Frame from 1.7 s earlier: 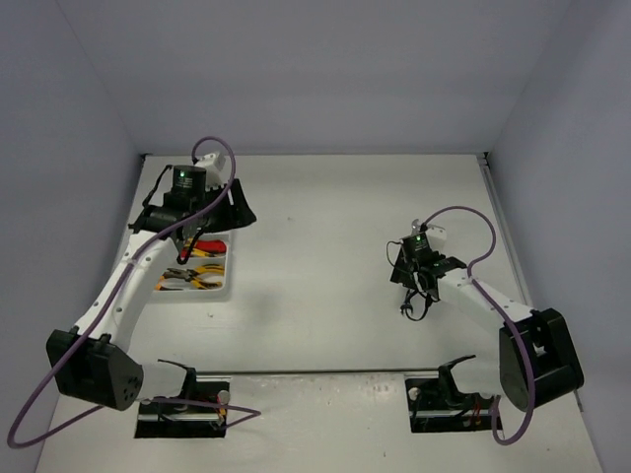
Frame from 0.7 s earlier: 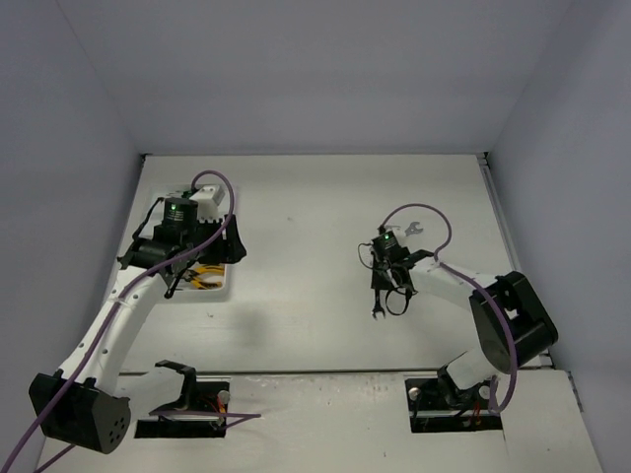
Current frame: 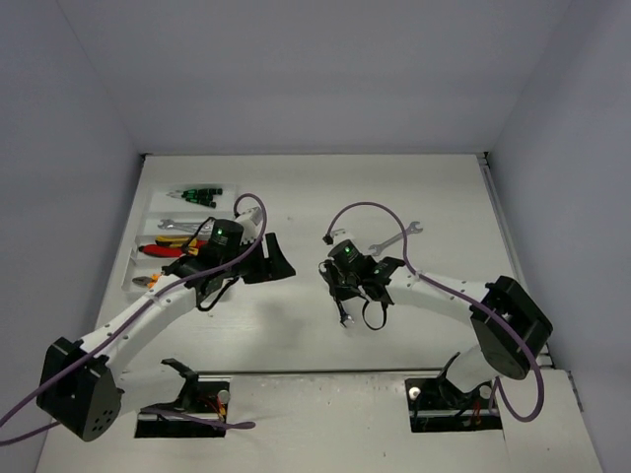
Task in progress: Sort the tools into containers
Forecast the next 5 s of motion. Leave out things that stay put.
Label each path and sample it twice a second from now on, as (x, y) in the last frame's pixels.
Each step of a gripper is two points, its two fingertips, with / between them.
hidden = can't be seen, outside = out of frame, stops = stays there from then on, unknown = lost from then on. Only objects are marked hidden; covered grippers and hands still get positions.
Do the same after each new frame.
small silver wrench: (335, 295) (327, 294) (322, 292) (319, 288) (312, 281) (218, 203) (203, 210) (203, 216) (201, 224) stops
robot's left gripper: (277, 274)/(292, 271) (295, 273)/(309, 269) (305, 273)/(318, 270) (318, 269)/(318, 269) (308, 259)/(308, 259) (206, 188)/(206, 188) (191, 197)/(191, 197) (180, 213)/(191, 198) (146, 210)/(163, 193) (185, 207)/(209, 198) (198, 235)/(223, 230)
robot's right gripper: (335, 293)/(336, 292) (323, 292)/(325, 291) (320, 289)/(321, 289) (318, 287)/(319, 286) (314, 280)/(326, 275) (353, 263)/(370, 260) (358, 270)/(375, 267) (359, 272)/(378, 269) (371, 262)/(394, 263) (391, 243)/(412, 252) (385, 234)/(402, 244)

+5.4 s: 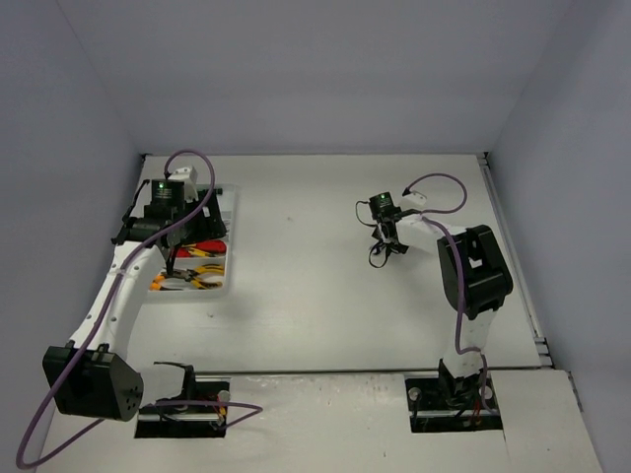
large silver wrench: (396, 239) (381, 256) (357, 287) (355, 295) (354, 295) (351, 294) (345, 293) (337, 288) (329, 281) (325, 278) (306, 264)
robot's left gripper: (197, 235)/(222, 229) (193, 235)/(218, 229) (194, 236)/(219, 230) (195, 235)/(220, 229) (196, 235)/(221, 229) (198, 236)/(222, 230) (232, 243)/(254, 238) (285, 258)/(304, 254) (302, 258)/(320, 254) (312, 259)/(322, 257) (320, 254)/(320, 254)
robot's right gripper: (388, 239)/(401, 246) (375, 264)/(378, 265) (355, 308)/(358, 308) (349, 296)/(357, 296) (352, 294)/(358, 293) (352, 294)/(357, 294) (345, 296)/(348, 295) (338, 287)/(340, 286) (327, 276)/(329, 275) (322, 275)/(324, 274) (322, 273)/(324, 272)

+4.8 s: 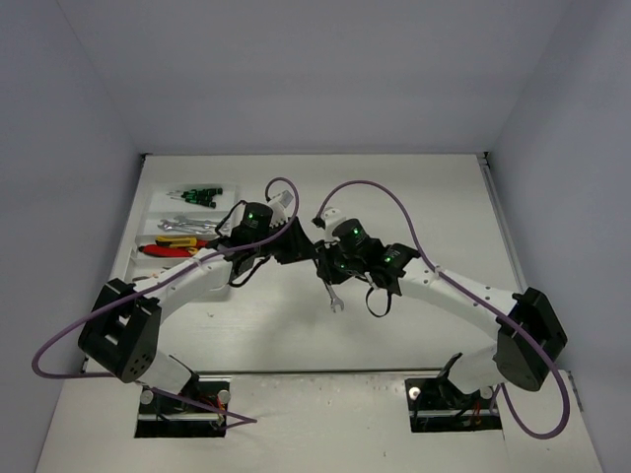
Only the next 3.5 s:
large silver wrench: (323, 277) (280, 244) (236, 210) (203, 206) (197, 219) stops
robot's left gripper: (317, 256)/(320, 256) (319, 250)/(319, 250) (235, 200)/(236, 200) (177, 187)/(177, 187) (176, 210)/(182, 202) (142, 216)/(157, 201) (173, 208)/(198, 201) (202, 249)/(227, 252)
robot's right gripper: (321, 274)/(323, 272) (320, 272)/(330, 267) (336, 263)/(352, 256) (342, 272)/(358, 265) (346, 274)/(361, 266) (351, 269)/(368, 262) (378, 245)/(416, 238) (428, 238)/(469, 241)

